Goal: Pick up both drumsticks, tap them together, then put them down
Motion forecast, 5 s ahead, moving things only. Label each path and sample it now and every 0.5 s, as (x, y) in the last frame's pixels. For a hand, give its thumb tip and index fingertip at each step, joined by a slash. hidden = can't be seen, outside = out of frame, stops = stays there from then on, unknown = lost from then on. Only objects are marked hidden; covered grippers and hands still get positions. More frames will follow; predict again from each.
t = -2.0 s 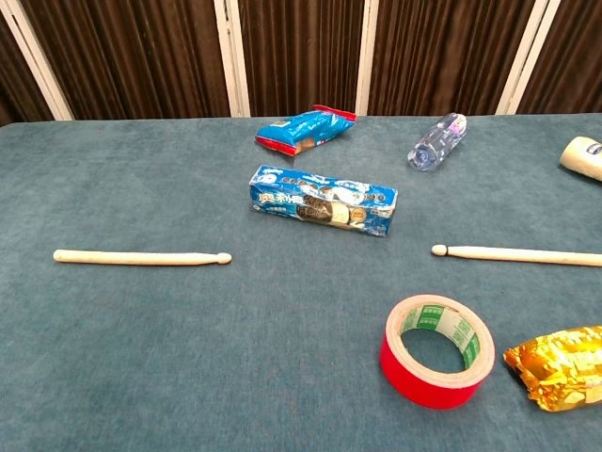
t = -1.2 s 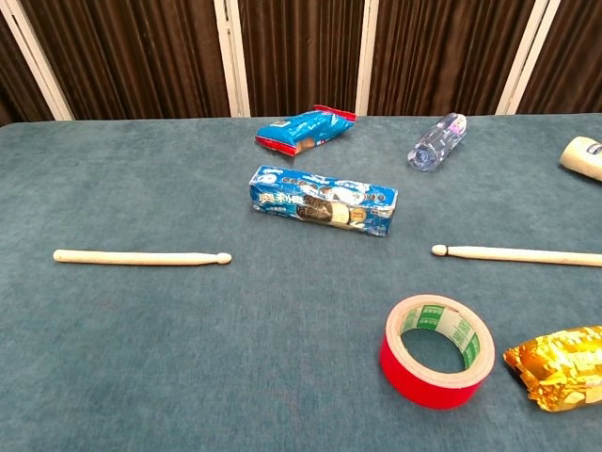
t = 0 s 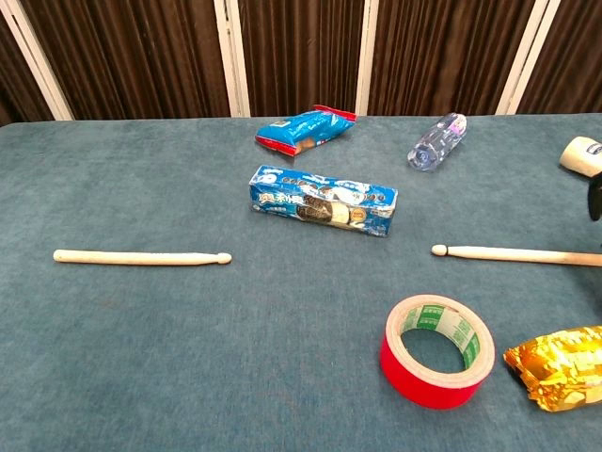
wooden drumstick with black ring: (524, 255) (524, 255) (524, 255) (524, 255) (524, 255) (525, 256) (518, 254) (511, 250) (496, 231) (496, 180) (502, 132)
right robot hand: (600, 248)/(594, 219) (575, 265)/(570, 241) (564, 259)/(561, 241) (568, 267)/(564, 250) (563, 265)/(560, 250) (561, 266)/(563, 251) (556, 266)/(558, 251) (548, 262)/(549, 248) (533, 245)/(533, 230) (538, 202)/(538, 186) (550, 158)/(550, 141)

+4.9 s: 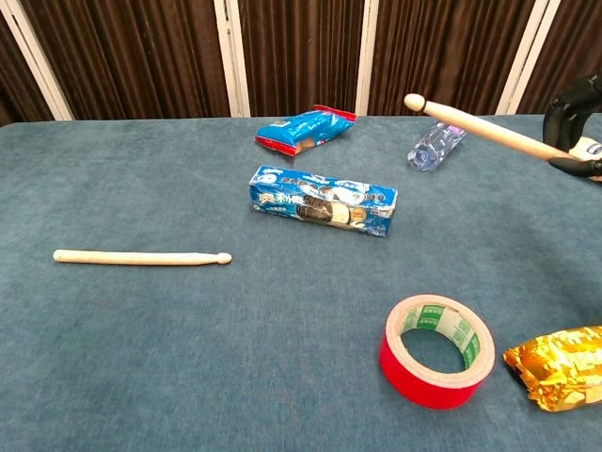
wooden drumstick with black ring: (502, 136) (500, 117) (510, 120) (516, 123) (521, 124) (526, 122) (529, 120) (532, 121) (536, 120) (541, 117) (541, 116)
left robot hand: outside outside (30, 253)/(53, 216) (66, 262)/(86, 227) (95, 268)/(110, 240) (97, 275)/(103, 253) (92, 277)/(96, 257) (93, 273)/(97, 256) (93, 273)/(99, 256) stops
right robot hand: (550, 162)/(550, 145) (547, 143)/(549, 127) (558, 144)/(559, 129) (564, 146)/(565, 131) (568, 148)/(569, 133) (572, 145)/(574, 130) (576, 143)/(578, 127) (579, 144)/(580, 129) (583, 143)/(584, 128) (587, 139)/(588, 124) (588, 138)/(588, 123)

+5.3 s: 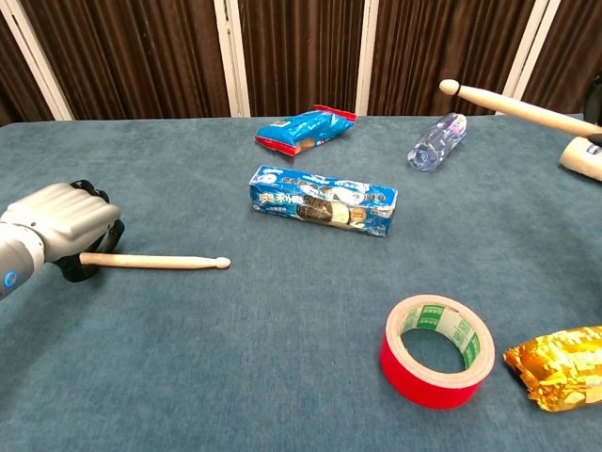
plain wooden drumstick: (140, 262) (141, 262) (141, 262) (138, 264) (134, 266) (136, 255) (138, 233) (139, 205) (140, 183) (150, 168) (165, 136)
wooden drumstick with black ring: (541, 116) (542, 117) (543, 119) (543, 118) (544, 118) (543, 117) (545, 114) (551, 109) (554, 105) (555, 98) (552, 93)
left robot hand: (95, 270)/(103, 253) (95, 269)/(103, 253) (95, 268)/(103, 252) (91, 267)/(99, 251) (87, 267)/(94, 251) (91, 257)/(97, 241) (97, 242)/(100, 225) (103, 224)/(101, 205) (108, 206)/(104, 188) (119, 195)/(113, 175) (134, 177)/(122, 161)

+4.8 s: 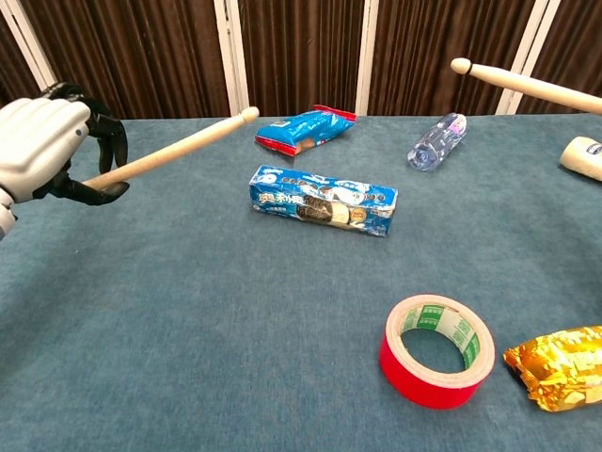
plain wooden drumstick: (161, 157) (169, 112) (189, 82) (224, 78) (275, 89) (307, 96) (314, 87) (319, 80) (303, 76) (255, 99) (128, 161)
wooden drumstick with black ring: (555, 93) (549, 92) (529, 69) (479, 46) (419, 57) (386, 60) (375, 57) (364, 58) (376, 56) (422, 76) (502, 133)
left robot hand: (128, 186)/(121, 166) (141, 165)/(123, 156) (161, 143)/(143, 136) (202, 138)/(184, 131) (245, 151)/(228, 144) (271, 157)/(255, 150) (275, 149)/(259, 142) (281, 145)/(264, 138) (266, 139)/(251, 131) (212, 154)/(202, 140) (85, 192)/(83, 172)
right robot hand: outside (595, 113)/(597, 97) (578, 90)/(582, 74) (522, 69)/(527, 54) (464, 77)/(469, 63) (433, 80)/(437, 66) (423, 76)/(428, 62) (413, 76)/(417, 62) (423, 75)/(428, 61) (468, 91)/(472, 77) (546, 144)/(543, 128)

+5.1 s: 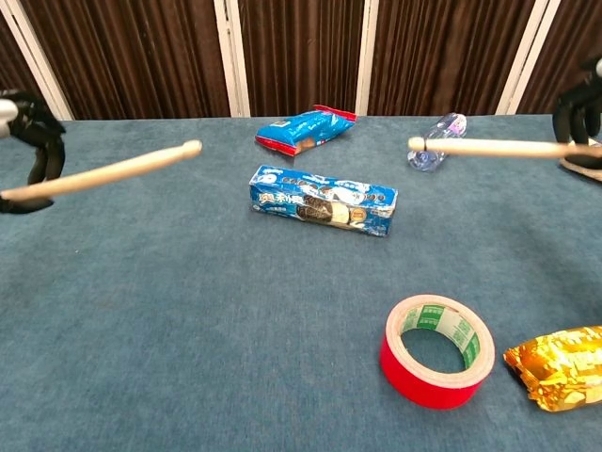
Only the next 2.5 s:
plain wooden drumstick: (94, 177) (85, 235) (111, 266) (121, 272) stops
wooden drumstick with black ring: (523, 149) (529, 215) (515, 237) (516, 267) (516, 273) (516, 273)
left robot hand: (52, 202)/(51, 180) (51, 251)/(53, 233) (66, 260)/(72, 245) (61, 254)/(90, 222) outside outside
right robot hand: (566, 158)/(563, 142) (567, 221)/(563, 206) (556, 243)/(551, 229) (572, 246)/(533, 194) outside outside

